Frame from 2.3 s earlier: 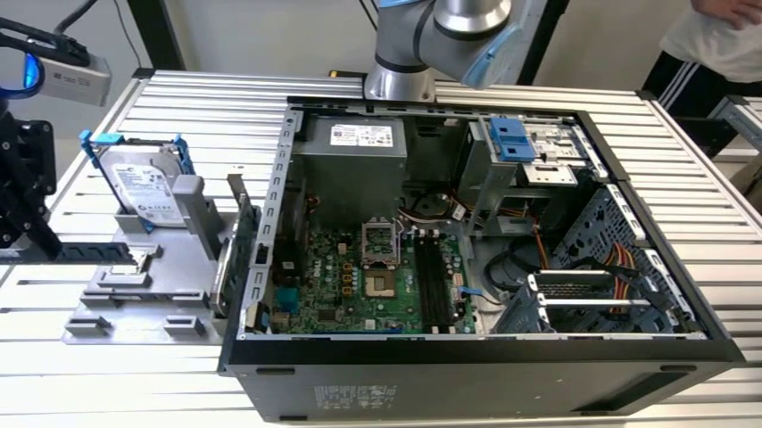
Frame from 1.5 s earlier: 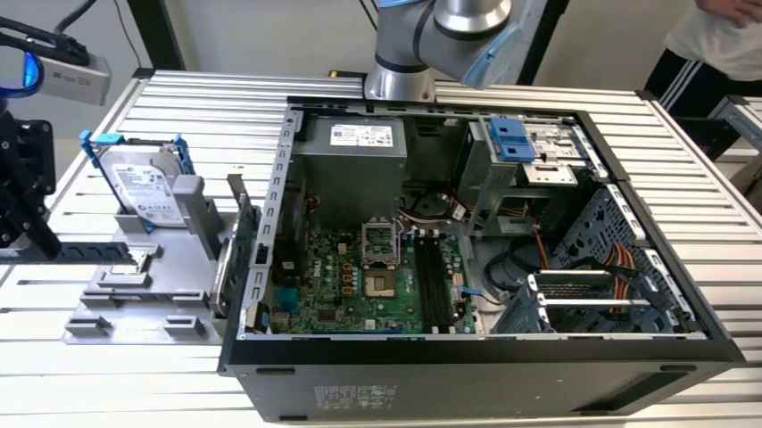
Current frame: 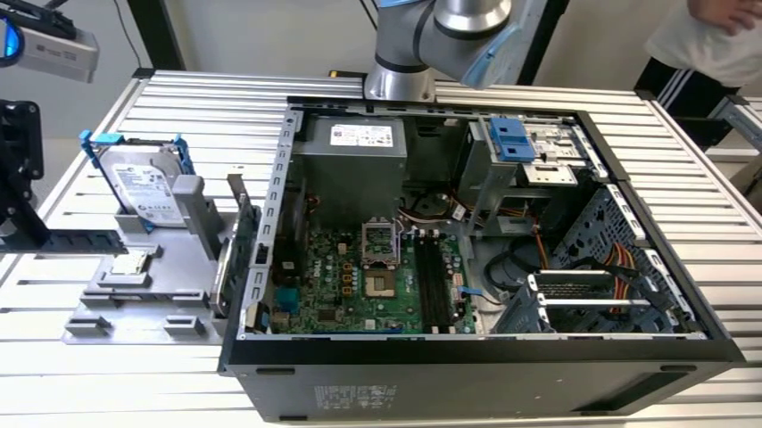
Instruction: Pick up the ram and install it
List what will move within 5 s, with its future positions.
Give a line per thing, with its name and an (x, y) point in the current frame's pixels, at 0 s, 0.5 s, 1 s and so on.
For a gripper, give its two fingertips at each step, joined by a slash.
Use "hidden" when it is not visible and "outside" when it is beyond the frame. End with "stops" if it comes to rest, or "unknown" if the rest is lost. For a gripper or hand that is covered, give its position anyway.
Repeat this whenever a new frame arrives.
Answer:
blue RAM stick: (33, 241) (29, 235) (24, 229) (19, 224) (19, 223) (20, 222) (20, 222) (29, 222) (37, 222) (46, 222) (55, 222)
gripper: (35, 242)/(35, 242) (28, 235)/(28, 235) (23, 229)/(23, 229) (17, 225)/(17, 225) (16, 224)/(16, 224) (16, 223)/(16, 223) (19, 223)/(19, 223) (26, 223)/(26, 223) (34, 223)/(34, 223) (44, 223)/(44, 223) (54, 223)/(54, 223)

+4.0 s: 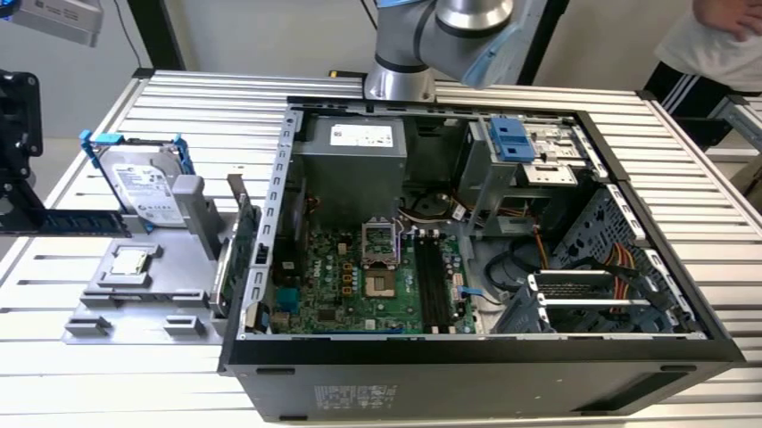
blue RAM stick: (37, 222) (46, 222) (55, 222) (65, 222) (74, 222) (82, 222) (89, 222) (96, 222) (103, 222) (112, 222) (122, 222)
gripper: (34, 223)/(34, 223) (44, 223)/(44, 223) (54, 223)/(54, 223) (64, 223)/(64, 223) (74, 224)/(74, 224) (83, 224)/(83, 224) (93, 224)/(93, 224) (102, 224)/(102, 224) (111, 224)/(111, 224) (120, 224)/(120, 224) (129, 224)/(129, 224)

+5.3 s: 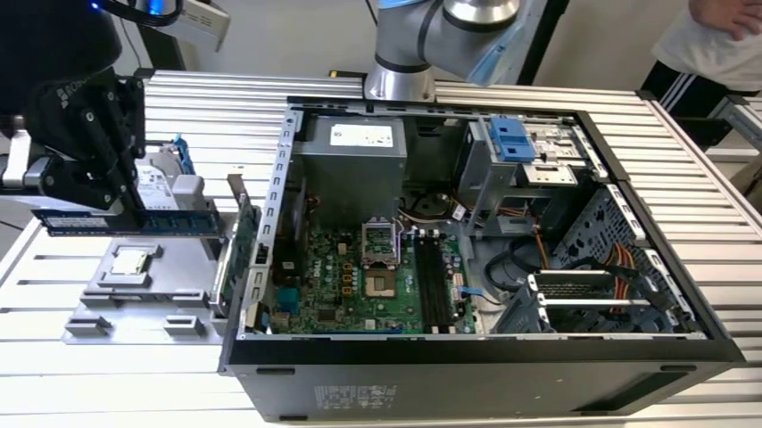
blue RAM stick: (127, 222) (136, 223) (142, 224) (144, 224) (146, 224) (148, 224) (154, 224) (161, 224) (168, 224) (175, 224) (183, 224)
gripper: (135, 224)/(135, 224) (143, 224)/(143, 224) (150, 224)/(150, 224) (152, 224)/(152, 224) (153, 224)/(153, 224) (155, 224)/(155, 224) (161, 224)/(161, 224) (168, 224)/(168, 224) (174, 224)/(174, 224) (181, 224)/(181, 224) (189, 224)/(189, 224)

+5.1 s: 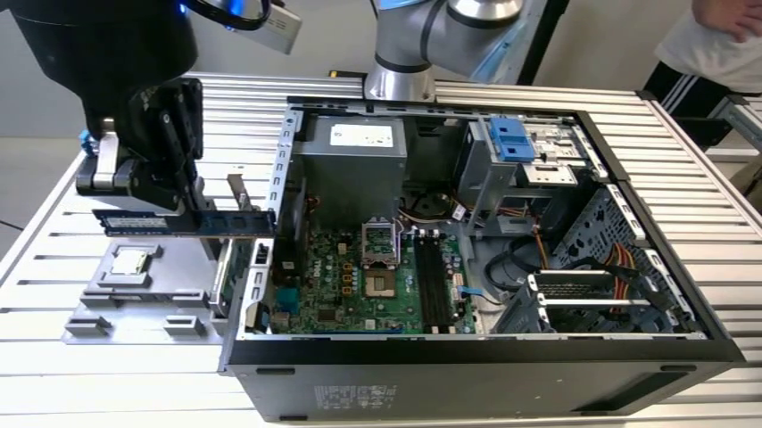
blue RAM stick: (185, 224) (193, 224) (201, 224) (211, 224) (221, 224) (232, 224) (243, 224) (255, 224) (268, 224) (273, 224) (276, 223)
gripper: (191, 224)/(191, 224) (200, 224)/(200, 224) (209, 224)/(209, 224) (219, 224)/(219, 224) (229, 224)/(229, 224) (239, 224)/(239, 224) (250, 224)/(250, 224) (262, 225)/(262, 225) (274, 225)/(274, 225) (280, 224)/(280, 224) (280, 224)/(280, 224)

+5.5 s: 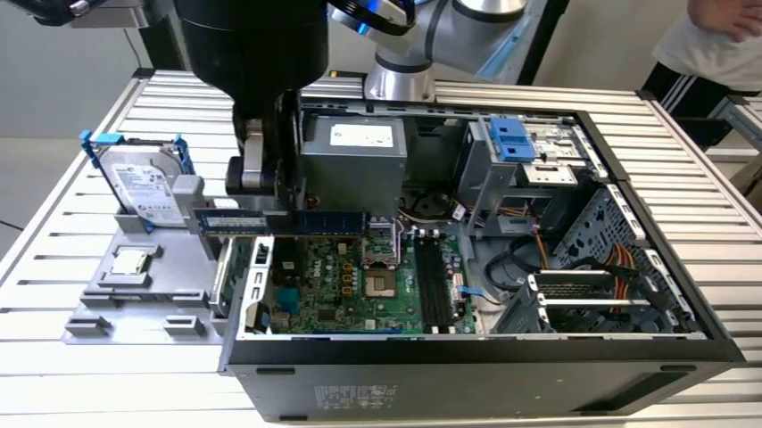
blue RAM stick: (281, 222) (303, 221) (326, 220) (347, 219) (366, 217) (380, 217) (400, 216) (406, 216) stops
gripper: (290, 223)/(290, 223) (309, 222)/(309, 222) (332, 221)/(332, 221) (352, 220)/(352, 220) (371, 219)/(371, 219) (387, 218)/(387, 218) (402, 218)/(402, 218) (407, 218)/(407, 218) stops

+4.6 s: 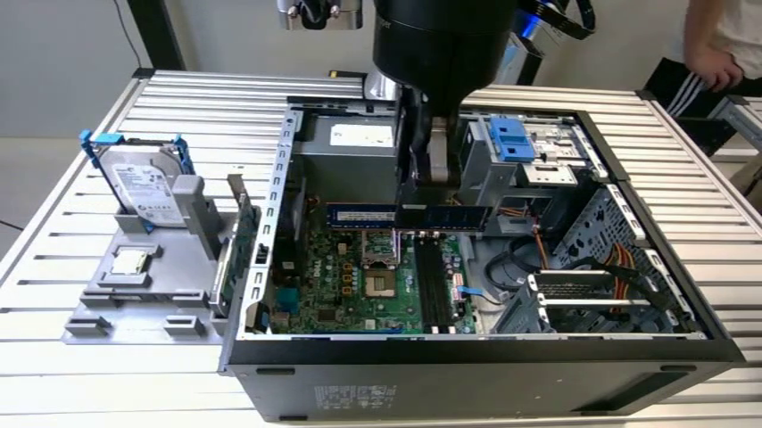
blue RAM stick: (408, 216) (411, 216) (414, 216) (419, 216) (424, 216) (429, 216) (435, 216) (443, 215) (445, 213) (448, 210) (450, 208)
gripper: (408, 218)/(408, 218) (412, 218)/(412, 218) (415, 218)/(415, 218) (415, 218)/(415, 218) (419, 218)/(419, 218) (427, 218)/(427, 218) (434, 218)/(434, 218) (441, 216)/(441, 216) (444, 214)/(444, 214) stops

